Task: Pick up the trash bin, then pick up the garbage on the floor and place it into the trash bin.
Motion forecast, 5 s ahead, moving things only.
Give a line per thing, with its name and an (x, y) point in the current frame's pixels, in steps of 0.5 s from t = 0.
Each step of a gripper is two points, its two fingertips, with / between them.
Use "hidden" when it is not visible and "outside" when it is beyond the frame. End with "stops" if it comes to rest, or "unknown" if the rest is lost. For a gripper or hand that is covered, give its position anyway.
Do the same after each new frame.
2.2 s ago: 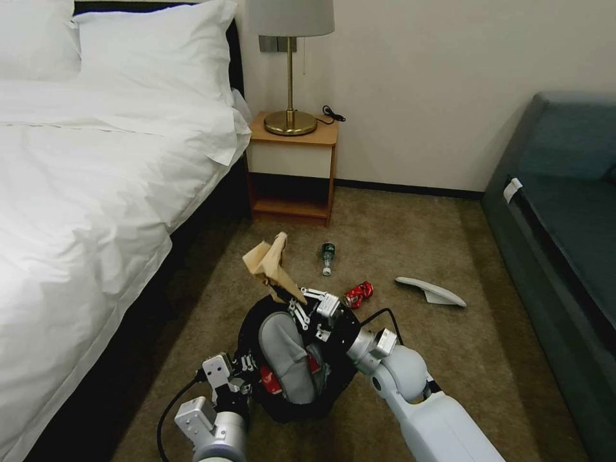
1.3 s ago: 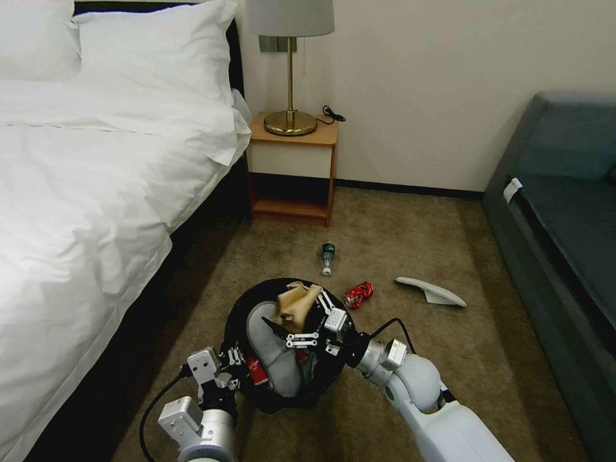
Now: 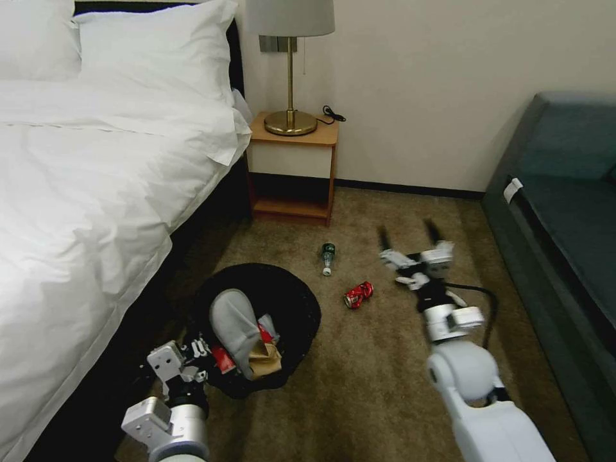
black trash bin: (254, 330) (238, 320) (233, 318) (229, 317) stops
crumpled brown paper: (264, 358) (250, 347) (247, 346) (243, 345) stops
white slipper: (432, 292) (432, 292) (430, 291) (428, 291) (434, 307) (445, 334) (456, 361) stops
crushed red can: (358, 295) (358, 295) (356, 295) (355, 295) (357, 312) (363, 341) (368, 370) stops
plastic bottle with green label: (328, 259) (328, 259) (326, 259) (323, 259) (324, 272) (327, 295) (329, 318) stops
grey slipper: (236, 330) (220, 320) (216, 319) (212, 318) stops
robot's left gripper: (196, 328)/(198, 327) (179, 321)/(181, 320) (172, 321)/(174, 320) (169, 320)/(171, 319) stops
robot's right gripper: (424, 223)/(378, 230) (503, 236)/(449, 239) (502, 244)/(447, 247) (494, 246)/(440, 249) (492, 244)/(440, 247) (489, 244)/(437, 247) (480, 250)/(431, 255) (471, 295)/(431, 310) (457, 323)/(431, 348) (458, 335)/(436, 363) (464, 336)/(445, 363)

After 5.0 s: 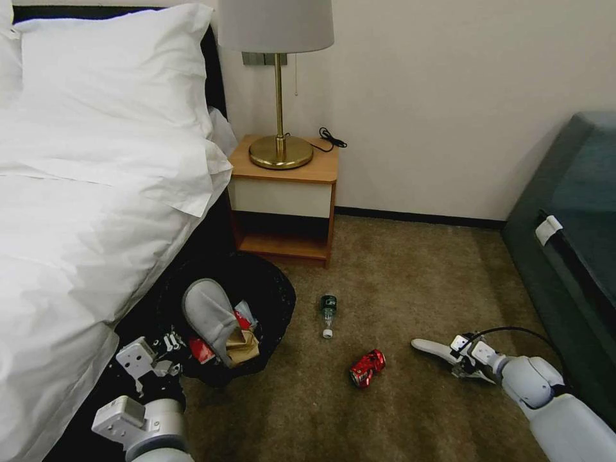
black trash bin: (227, 319) (227, 320) (225, 320) (225, 320) (226, 319) (227, 319) (230, 322) (241, 338) (263, 350) (279, 355) (284, 353)
crumpled brown paper: (242, 346) (241, 347) (240, 346) (240, 346) (241, 346) (242, 346) (244, 350) (252, 366) (273, 377) (290, 382) (295, 381)
white slipper: (456, 361) (454, 361) (451, 360) (452, 360) (455, 359) (457, 358) (451, 345) (409, 283) (333, 263) (276, 289) (270, 317)
grey slipper: (211, 320) (210, 320) (208, 320) (209, 320) (210, 320) (212, 320) (214, 323) (223, 339) (248, 350) (265, 354) (271, 353)
robot's left gripper: (167, 322)/(169, 320) (166, 323)/(168, 321) (164, 322)/(166, 321) (165, 322)/(167, 320) (166, 321)/(168, 320) (166, 322)/(168, 321) (168, 322)/(170, 320) (176, 333)/(178, 332) (209, 350)/(211, 349) (227, 349)/(229, 348) (232, 346)/(234, 345)
robot's right gripper: (464, 336)/(445, 363) (460, 346)/(450, 360) (451, 351)/(446, 357) (456, 342)/(442, 364) (450, 346)/(434, 370) (446, 358)/(440, 368) (461, 355)/(461, 355) (426, 295)/(426, 296) (346, 259)/(346, 259) (290, 287)/(290, 287) (286, 310)/(285, 312)

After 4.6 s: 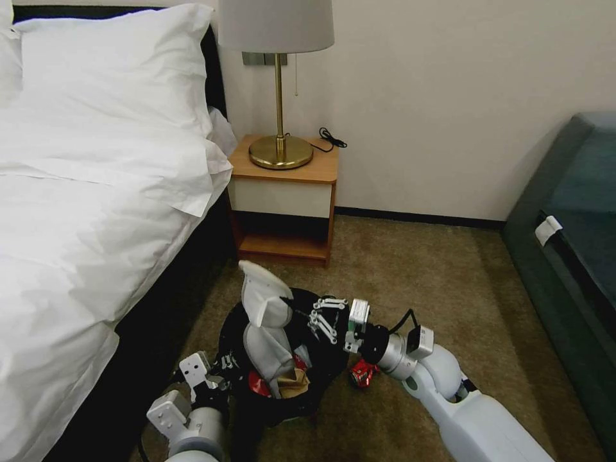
black trash bin: (282, 356) (284, 352) (280, 348) (266, 335) (234, 330) (234, 329) (236, 328) (235, 326) stops
crumpled brown paper: (293, 382) (295, 381) (290, 378) (271, 366) (240, 361) (240, 360) (242, 359) (241, 357) stops
white slipper: (266, 295) (271, 322) (268, 340) (248, 329) (218, 324) (218, 324) (221, 326) (221, 324) stops
grey slipper: (269, 354) (271, 353) (269, 346) (250, 335) (217, 330) (217, 329) (218, 328) (217, 326) stops
robot's left gripper: (228, 348)/(230, 347) (231, 346)/(233, 345) (227, 341)/(229, 340) (210, 334)/(211, 333) (172, 331)/(174, 330) (171, 331)/(173, 329) (174, 330)/(176, 329) (177, 329)/(179, 328) (174, 327)/(176, 326) (173, 324)/(175, 323) (170, 325)/(171, 324)
robot's right gripper: (287, 292)/(287, 292) (289, 308)/(286, 314) (302, 300)/(289, 332) (340, 268)/(313, 300) (391, 293)/(355, 302) (381, 339)/(348, 348) (375, 347)/(345, 359) (385, 347)/(353, 349) (373, 378)/(342, 366) (385, 373)/(355, 357) (385, 370)/(356, 355)

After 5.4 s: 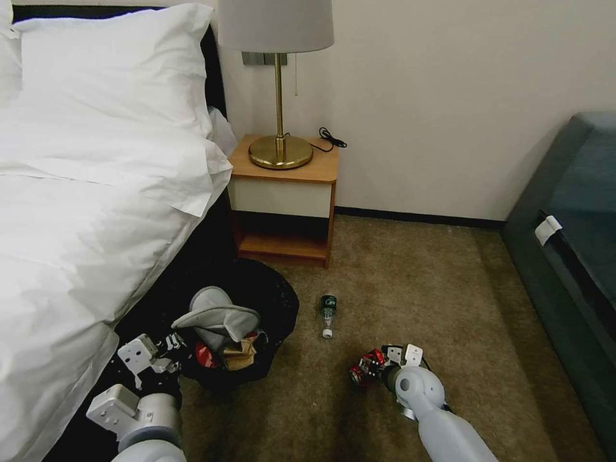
black trash bin: (231, 323) (232, 325) (234, 325) (234, 325) (233, 324) (233, 324) (233, 324) (234, 324) (241, 331) (260, 347) (278, 363)
crumpled brown paper: (238, 353) (239, 354) (241, 355) (242, 355) (240, 355) (241, 355) (241, 355) (241, 354) (248, 360) (265, 374) (282, 389)
white slipper: (218, 320) (220, 322) (220, 322) (221, 322) (220, 321) (220, 321) (221, 321) (221, 321) (229, 327) (248, 341) (267, 355)
crushed red can: (367, 368) (364, 364) (367, 368) (367, 368) (367, 367) (367, 367) (370, 368) (373, 370) (362, 357) (332, 323) (302, 289)
grey slipper: (215, 323) (216, 325) (218, 325) (218, 325) (217, 324) (217, 324) (217, 324) (217, 324) (225, 330) (244, 346) (263, 361)
robot's left gripper: (171, 325)/(173, 324) (173, 326)/(174, 325) (174, 327)/(176, 325) (174, 326)/(176, 325) (173, 326)/(175, 325) (173, 326)/(175, 325) (174, 325)/(176, 324) (175, 325)/(177, 324) (175, 326)/(177, 324) (200, 339)/(202, 338) (227, 357)/(228, 356)
robot's right gripper: (384, 372)/(360, 361) (373, 364)/(364, 361) (369, 356)/(369, 356) (375, 362)/(373, 362) (385, 376)/(365, 369) (382, 369)/(353, 358) (380, 369)/(356, 360) (376, 367)/(368, 364) (377, 360)/(370, 359) (347, 294)/(340, 295) (298, 268)/(291, 275)

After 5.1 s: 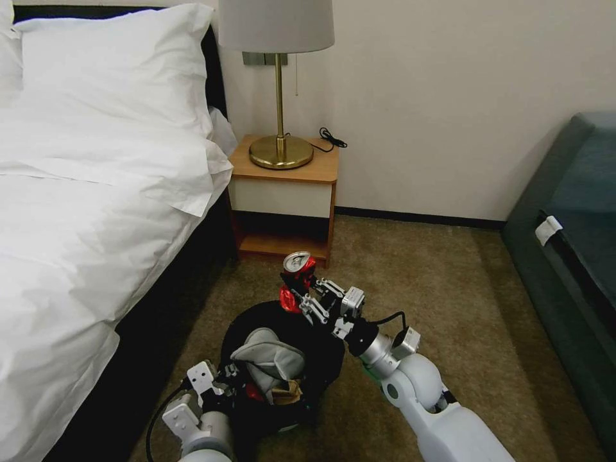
black trash bin: (282, 367) (283, 364) (285, 361) (265, 349) (245, 338) (227, 333) (214, 332) (215, 332) stops
crumpled brown paper: (286, 392) (288, 391) (290, 390) (271, 377) (253, 365) (237, 359) (225, 358) stops
white slipper: (270, 358) (272, 359) (274, 359) (256, 351) (238, 342) (222, 338) (209, 338) stops
crushed red can: (296, 282) (297, 311) (298, 341) (281, 332) (264, 322) (247, 317) (235, 316) (236, 315) stops
plastic bottle with green label: hidden hidden hidden hidden (328, 316) (328, 316) (328, 316) (329, 325) (330, 352) stops
grey slipper: (267, 364) (268, 361) (269, 359) (248, 348) (227, 337) (209, 332) (197, 331) (197, 331) stops
robot's left gripper: (230, 358)/(231, 357) (231, 355)/(233, 354) (233, 353)/(234, 352) (234, 352)/(236, 351) (196, 341)/(197, 340) (158, 336)/(160, 334) (155, 337)/(157, 335) (155, 337)/(157, 335) stops
robot's right gripper: (292, 270)/(285, 277) (284, 279)/(277, 288) (296, 270)/(273, 296) (302, 271)/(274, 302) (360, 244)/(325, 252) (382, 255)/(345, 258) (379, 259)/(343, 263) (376, 263)/(340, 267) (367, 273)/(333, 277) (357, 312)/(325, 312) (351, 335)/(320, 336)

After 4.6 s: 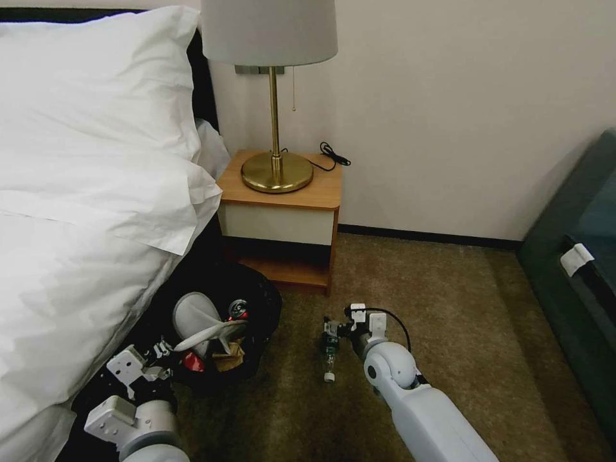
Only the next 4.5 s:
black trash bin: (217, 328) (217, 328) (217, 328) (216, 329) (217, 330) (235, 343) (270, 367) (288, 365) (304, 361) (308, 359)
crumpled brown paper: (228, 356) (229, 356) (228, 356) (227, 356) (229, 357) (244, 371) (276, 394) (294, 394) (311, 393) (316, 392)
white slipper: (212, 335) (213, 335) (212, 335) (211, 335) (213, 336) (230, 349) (264, 370) (282, 369) (298, 366) (302, 364)
crushed red can: (239, 312) (239, 312) (239, 312) (238, 312) (239, 313) (255, 329) (290, 355) (310, 353) (328, 348) (333, 345)
plastic bottle with green label: (330, 353) (330, 353) (330, 353) (331, 353) (336, 350) (336, 322) (324, 265) (315, 268) (307, 276) (303, 283)
grey slipper: (199, 327) (200, 327) (199, 327) (199, 328) (200, 329) (216, 341) (252, 363) (271, 360) (289, 355) (294, 353)
robot's left gripper: (157, 334)/(159, 332) (159, 334)/(160, 332) (158, 333)/(160, 331) (157, 333)/(159, 332) (158, 334)/(160, 333) (174, 342)/(176, 341) (212, 360)/(214, 359) (246, 366)/(248, 365) (255, 353)/(257, 352) (258, 350)/(259, 349)
robot's right gripper: (357, 317)/(325, 318) (350, 336)/(319, 336) (342, 344)/(313, 346) (339, 337)/(316, 338) (340, 342)/(332, 343) (337, 313)/(332, 314) (326, 252)/(321, 253) (313, 239)/(307, 241) (305, 260)/(300, 263) (309, 265)/(295, 272)

